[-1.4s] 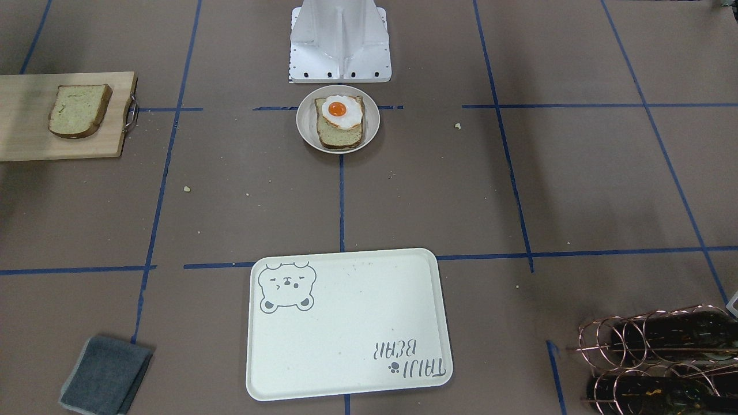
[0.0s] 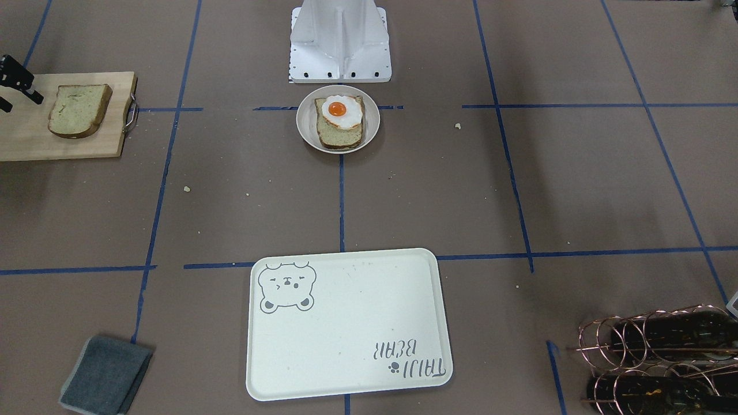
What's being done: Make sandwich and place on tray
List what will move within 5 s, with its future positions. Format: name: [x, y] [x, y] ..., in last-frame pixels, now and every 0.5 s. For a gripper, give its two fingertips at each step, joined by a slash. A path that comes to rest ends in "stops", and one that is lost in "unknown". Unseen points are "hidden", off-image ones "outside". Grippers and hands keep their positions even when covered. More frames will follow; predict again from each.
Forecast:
plain bread slice: [80, 110] [80, 110] [81, 110] [82, 110] [84, 110] [106, 102] [165, 98] [252, 103] [340, 107] stops
left gripper: [42, 100]/[10, 110] [60, 101]/[31, 110] [63, 103]/[42, 110] [63, 105]/[51, 111] [63, 107]/[60, 112] [84, 98]/[81, 103] [142, 92]/[139, 97] [231, 96]/[229, 101] [320, 100]/[318, 106] [298, 121]/[280, 129] [273, 143]/[239, 152]

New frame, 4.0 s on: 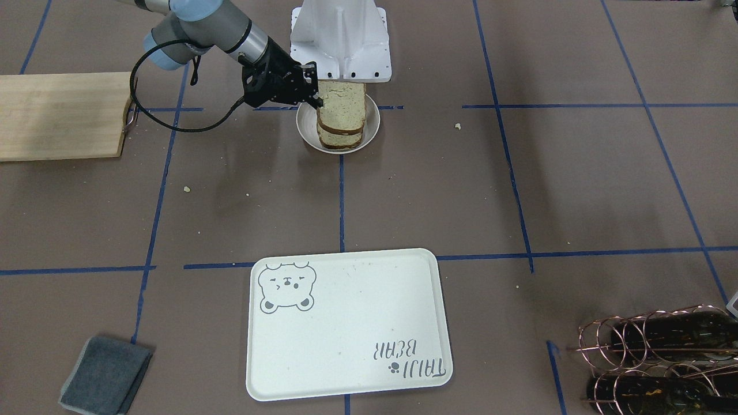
left gripper: [322, 100]/[319, 106] [297, 122]/[279, 129] [273, 143]/[239, 152] [172, 169]/[124, 181] [69, 188]/[13, 202] outside outside outside outside outside outside
right gripper: outside outside outside outside outside outside [438, 112]/[473, 133] [414, 114]/[439, 129] [388, 116]/[402, 125] [372, 116]/[379, 122] [370, 115]/[375, 119]

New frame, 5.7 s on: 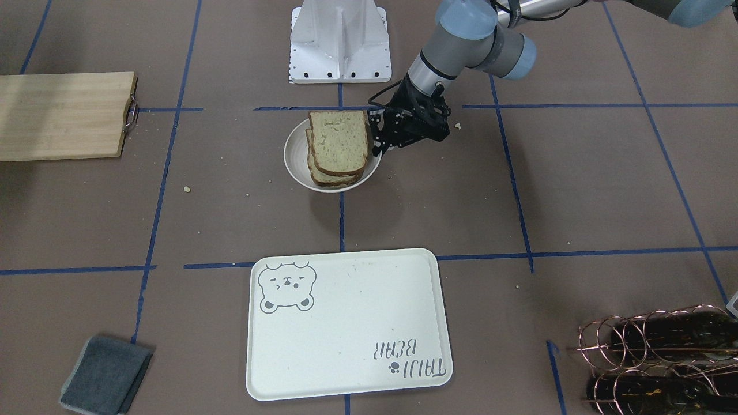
plain bread slice: [339, 142] [344, 221] [348, 295] [350, 301] stops
round white plate: [332, 154] [337, 233] [343, 306] stops
bread slice with egg topping: [333, 157] [340, 234] [346, 307] stops
right gripper: [375, 151]/[379, 154] [382, 227]/[387, 231] [389, 299]/[397, 302] [394, 300]/[433, 309] [468, 251]/[521, 265] [571, 179]/[631, 199] outside outside outside outside outside

